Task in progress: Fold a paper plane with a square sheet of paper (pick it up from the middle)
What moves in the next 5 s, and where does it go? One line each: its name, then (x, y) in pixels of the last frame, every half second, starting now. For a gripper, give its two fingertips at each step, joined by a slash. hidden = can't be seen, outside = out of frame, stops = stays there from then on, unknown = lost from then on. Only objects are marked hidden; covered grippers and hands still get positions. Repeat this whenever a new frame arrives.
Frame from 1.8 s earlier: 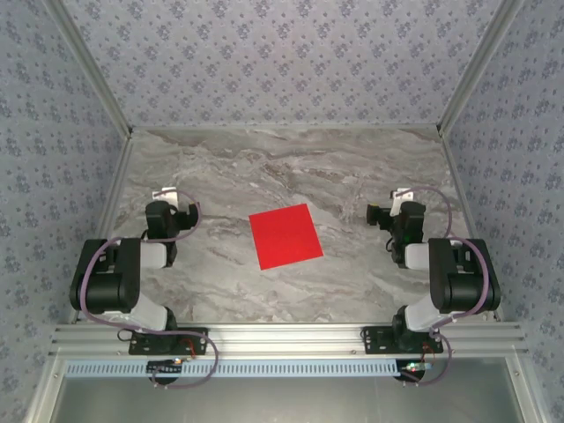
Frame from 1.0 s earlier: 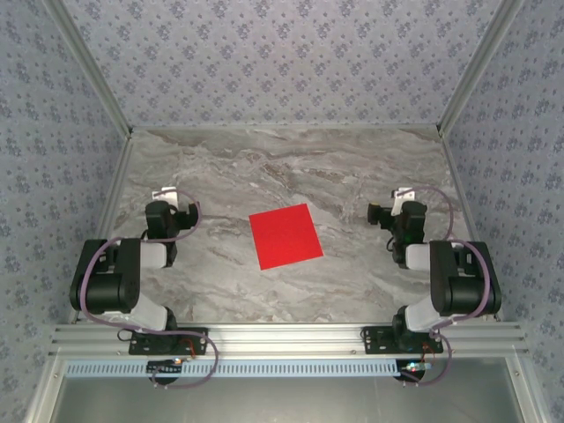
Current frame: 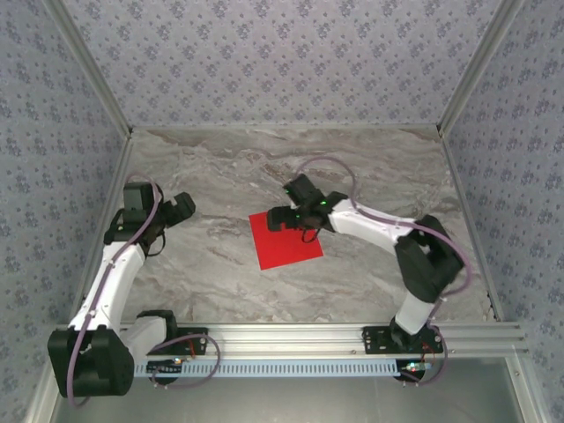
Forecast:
red square paper sheet: (285, 236) (285, 236) (296, 243) (308, 250) (314, 252) (316, 253) (316, 253) (317, 252) (320, 250) (318, 241) (313, 225)
robot's left gripper: (159, 217)/(186, 202) (164, 220)/(191, 205) (184, 219)/(209, 205) (202, 214)/(226, 200) (209, 221)/(232, 206) (210, 223)/(233, 208) (211, 223)/(234, 208) (215, 226)/(238, 211) (227, 230)/(250, 215) (252, 227)/(271, 211) (273, 222)/(285, 207)
robot's right gripper: (273, 223)/(301, 221) (260, 235)/(287, 231) (266, 239)/(293, 236) (291, 252)/(318, 249) (304, 246)/(335, 242) (300, 254)/(330, 249) (300, 254)/(330, 252) (302, 253)/(329, 251) (309, 250)/(329, 250) (315, 246)/(322, 248) (313, 222)/(316, 224)

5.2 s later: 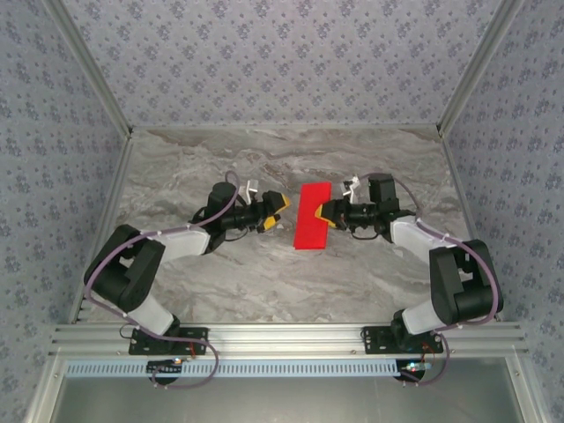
red square paper sheet: (313, 216) (312, 216) (310, 218) (309, 221) (305, 226) (299, 233) (293, 241) stops
robot's left gripper: (280, 217)/(289, 203) (293, 215)/(299, 205) (297, 216)/(303, 209) (296, 216)/(300, 212) (292, 220)/(292, 220) (284, 233)/(284, 233) (279, 236)/(282, 235) (272, 233)/(279, 229) (275, 234)/(285, 229) (282, 234)/(284, 232) (281, 236)/(285, 234)
robot's right gripper: (314, 214)/(316, 217) (313, 214)/(315, 217) (313, 215)/(314, 218) (311, 219)/(313, 222) (309, 222)/(314, 229) (306, 233)/(317, 239) (304, 240)/(314, 243) (304, 240)/(314, 243) (304, 240)/(314, 243) (304, 234)/(315, 237) (298, 239)/(309, 242)

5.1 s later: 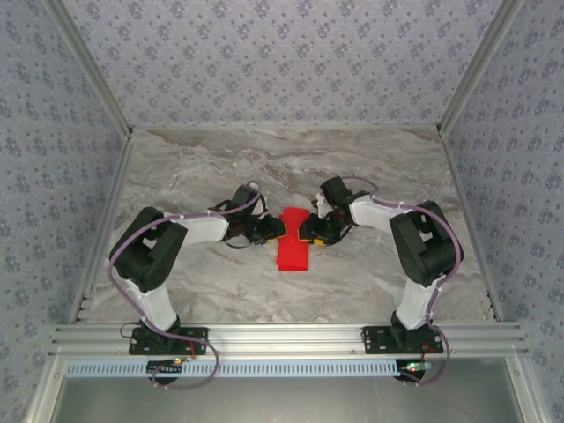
robot's left gripper: (280, 237)/(285, 234) (270, 226)/(277, 222) (272, 220)/(278, 217) (278, 229)/(283, 226) (282, 232)/(285, 230) (284, 231)/(287, 230) (280, 229)/(282, 228) (281, 226)/(283, 225) (286, 234)/(287, 233) stops
robot's right gripper: (300, 239)/(310, 242) (302, 241)/(311, 243) (300, 244)/(312, 244) (299, 245)/(312, 244) (300, 246)/(313, 246) (299, 246)/(313, 246) (300, 246)/(313, 246) (300, 247)/(314, 246) (300, 247)/(314, 246) (300, 246)/(314, 246) (308, 239)/(321, 240)

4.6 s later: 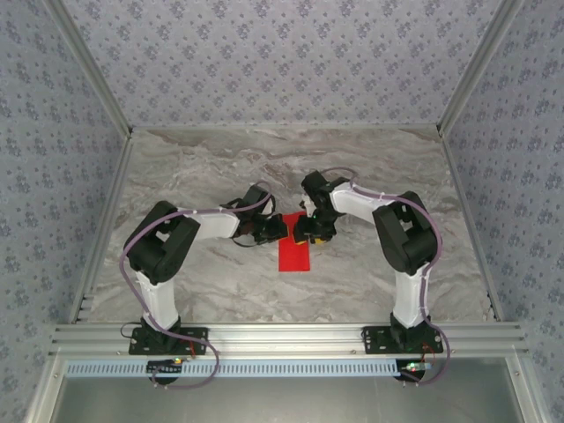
robot's right gripper: (299, 245)/(313, 245) (306, 234)/(317, 235) (301, 236)/(301, 236) (296, 237)/(296, 237) (301, 237)/(301, 237) (314, 232)/(314, 232) (302, 231)/(302, 232) (302, 224)/(302, 224) (301, 223)/(301, 223) (306, 209)/(306, 209) (299, 216)/(299, 216)

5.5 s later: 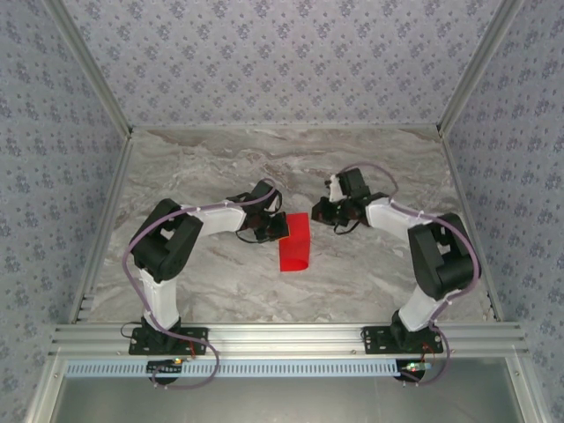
robot's left gripper: (284, 239)/(284, 239) (283, 239)/(283, 239) (284, 238)/(284, 238) (284, 238)/(284, 238) (283, 239)/(283, 239) (283, 239)/(283, 239) (283, 239)/(283, 239) (283, 239)/(283, 239) (284, 238)/(284, 238) (284, 232)/(285, 232) (276, 221)/(283, 219)
robot's right gripper: (311, 217)/(311, 217) (299, 244)/(299, 244) (301, 250)/(301, 250) (297, 241)/(297, 241) (309, 257)/(309, 258) (297, 244)/(297, 244) (300, 257)/(300, 257) (309, 259)/(309, 259) (301, 253)/(301, 253) (295, 265)/(295, 265) (306, 227)/(306, 227)

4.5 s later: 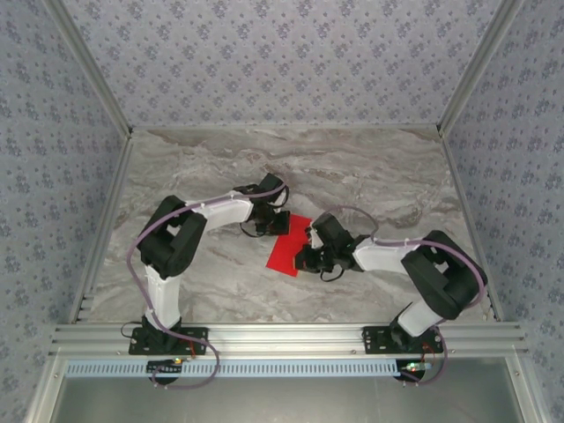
robot's left gripper: (284, 232)/(285, 232) (276, 220)/(282, 219) (300, 249)/(302, 248) (302, 254)/(302, 254) (299, 260)/(299, 260) (298, 261)/(298, 261) (297, 261)/(297, 261) (283, 258)/(283, 258) (278, 249)/(278, 249) (297, 249)/(297, 249) (292, 249)/(292, 249)
robot's right gripper: (295, 266)/(295, 266) (307, 227)/(307, 227) (306, 232)/(306, 232) (307, 237)/(307, 237) (303, 251)/(303, 251) (305, 252)/(305, 252) (325, 228)/(325, 228) (317, 226)/(317, 226) (305, 244)/(306, 244) stops

